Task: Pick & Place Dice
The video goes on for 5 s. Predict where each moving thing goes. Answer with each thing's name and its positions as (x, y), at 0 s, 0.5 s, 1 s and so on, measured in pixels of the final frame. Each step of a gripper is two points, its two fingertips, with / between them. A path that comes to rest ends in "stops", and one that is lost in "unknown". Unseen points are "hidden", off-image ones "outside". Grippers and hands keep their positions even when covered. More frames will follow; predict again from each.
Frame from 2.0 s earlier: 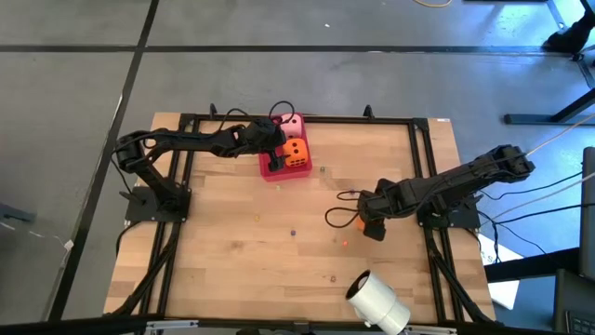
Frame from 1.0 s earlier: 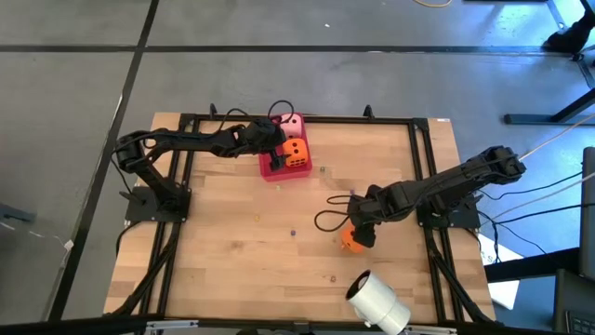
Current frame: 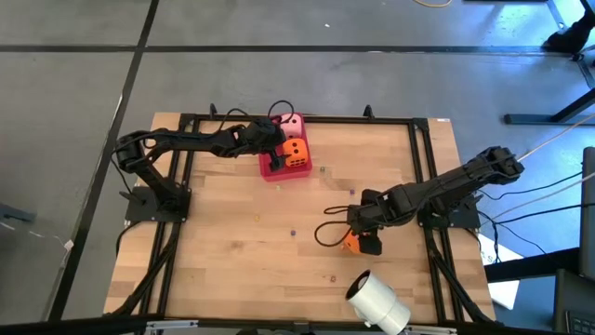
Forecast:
robot's right gripper: (359, 239)/(360, 218) (355, 241)/(354, 218) (359, 248)/(354, 222) (366, 252)/(355, 227) stops

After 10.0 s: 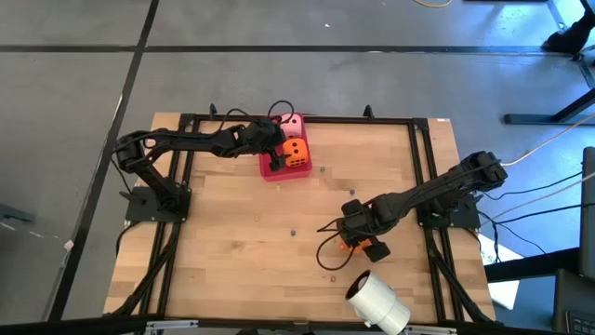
large orange die: (356, 240) (354, 242) (350, 244) (340, 228) (325, 201) (319, 198) (310, 196) (298, 195) (295, 199) stops
robot's left gripper: (285, 136)/(292, 156) (285, 136)/(292, 156) (285, 136)/(292, 156) (285, 135)/(292, 156) (286, 131)/(295, 151) (276, 139)/(284, 160) (283, 172)/(281, 196) (287, 181)/(282, 207) (288, 191)/(280, 215) (288, 193)/(280, 214) (289, 199)/(278, 221)
robot's right gripper: (365, 251)/(353, 229) (363, 252)/(353, 229) (350, 254)/(346, 229) (338, 246)/(334, 220) (325, 213)/(324, 187) (323, 204)/(323, 181) (312, 209)/(309, 185) (301, 207)/(300, 182) (297, 206)/(298, 182) (297, 211)/(297, 190) (302, 212)/(298, 191)

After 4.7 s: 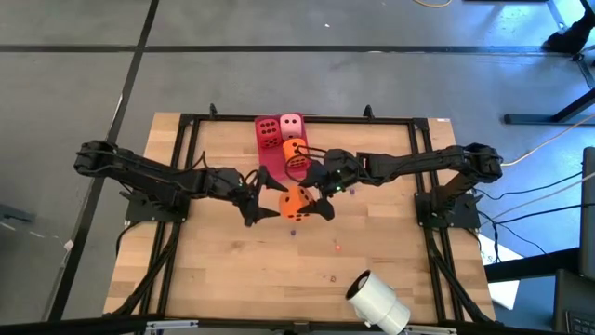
large orange die: (297, 204) (300, 196) (304, 189) (300, 188) (297, 190) (297, 190) (297, 190) (297, 188) (296, 186) stops
robot's left gripper: (288, 195)/(280, 217) (289, 199)/(278, 221) (290, 185)/(283, 210) (290, 182)/(287, 209) (292, 177)/(292, 203) (292, 179)/(292, 205) (293, 179)/(291, 206) (292, 175)/(292, 202) stops
robot's right gripper: (298, 211)/(296, 190) (302, 209)/(300, 186) (307, 202)/(307, 177) (304, 200)/(304, 174) (301, 202)/(300, 175) (300, 201)/(299, 175) (300, 201)/(300, 174) (300, 200)/(300, 174) (299, 197)/(301, 171) (297, 197)/(299, 171) (295, 193)/(297, 167)

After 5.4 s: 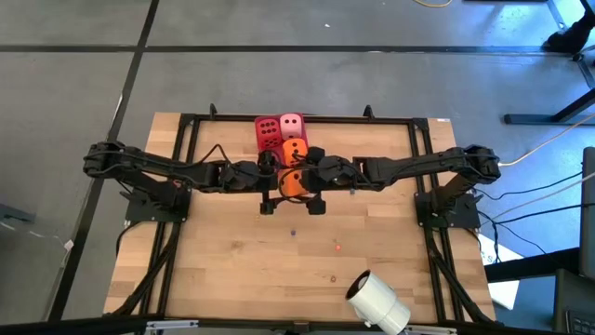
large orange die: (293, 183) (293, 183) (293, 183) (293, 184) (293, 185) (295, 185) (295, 185) (292, 186) (281, 187) (279, 174) (277, 161)
robot's left gripper: (292, 174)/(292, 200) (291, 173)/(292, 198) (291, 175)/(292, 198) (289, 175)/(290, 197) (289, 174)/(290, 196) (287, 175)/(289, 196) (287, 175)/(289, 197) (286, 177)/(288, 198) (278, 176)/(281, 197) (277, 164)/(282, 185) (271, 148)/(275, 168)
robot's right gripper: (292, 196)/(292, 169) (292, 196)/(292, 169) (292, 196)/(292, 169) (292, 196)/(293, 169) (294, 198)/(294, 171) (296, 198)/(296, 170) (297, 198)/(297, 171) (298, 199)/(298, 171) (301, 199)/(301, 172) (307, 201)/(308, 175) (310, 199)/(313, 174)

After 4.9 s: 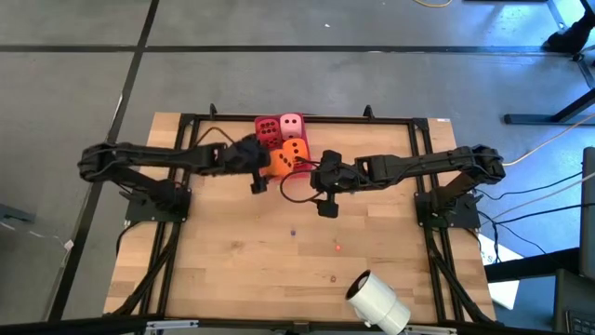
large orange die: (278, 163) (271, 152) (271, 157) (271, 156) (271, 155) (271, 154) (271, 153) (272, 152) (273, 152) (273, 156) (273, 160)
robot's left gripper: (273, 152)/(277, 172) (266, 142)/(271, 161) (267, 148)/(270, 166) (266, 147)/(269, 165) (266, 146)/(270, 164) (265, 145)/(270, 165) (267, 144)/(272, 164) (269, 142)/(274, 162) (271, 139)/(277, 159) (274, 139)/(279, 160) (277, 135)/(282, 157)
robot's right gripper: (310, 200)/(313, 174) (310, 199)/(312, 174) (304, 205)/(305, 179) (296, 188)/(302, 167) (284, 164)/(286, 159) (279, 161)/(279, 160) (270, 161)/(270, 160) (275, 154)/(275, 154) (278, 153)/(278, 153) (269, 152)/(269, 152) (276, 152)/(276, 152)

